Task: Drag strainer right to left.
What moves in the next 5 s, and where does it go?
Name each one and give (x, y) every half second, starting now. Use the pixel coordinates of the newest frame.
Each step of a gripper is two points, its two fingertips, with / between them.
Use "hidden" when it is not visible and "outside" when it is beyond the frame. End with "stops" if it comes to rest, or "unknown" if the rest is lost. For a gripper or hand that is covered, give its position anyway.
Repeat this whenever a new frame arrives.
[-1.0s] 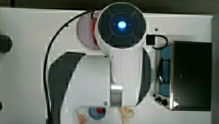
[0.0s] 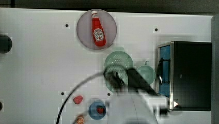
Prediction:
green oval strainer: (119, 73) (119, 73) (119, 73) (118, 72) (115, 72) (106, 74) (90, 74) (78, 76) (69, 71) (63, 68) (54, 68)
gripper: (131, 96)/(115, 78) (121, 90)/(114, 75) (115, 77)/(112, 63) (112, 78)/(110, 64) (104, 79)/(102, 65) (96, 81)/(96, 68) (79, 81)/(79, 67) (69, 82)/(68, 68) (59, 77)/(60, 63) (54, 73)/(55, 59) (44, 75)/(44, 61)

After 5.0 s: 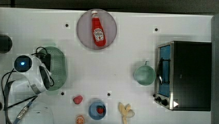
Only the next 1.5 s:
green oval strainer: (53, 69) (49, 70) stops
gripper: (43, 75)/(44, 61) (40, 78)/(40, 64) (48, 77)/(45, 63) (72, 58)/(63, 39)

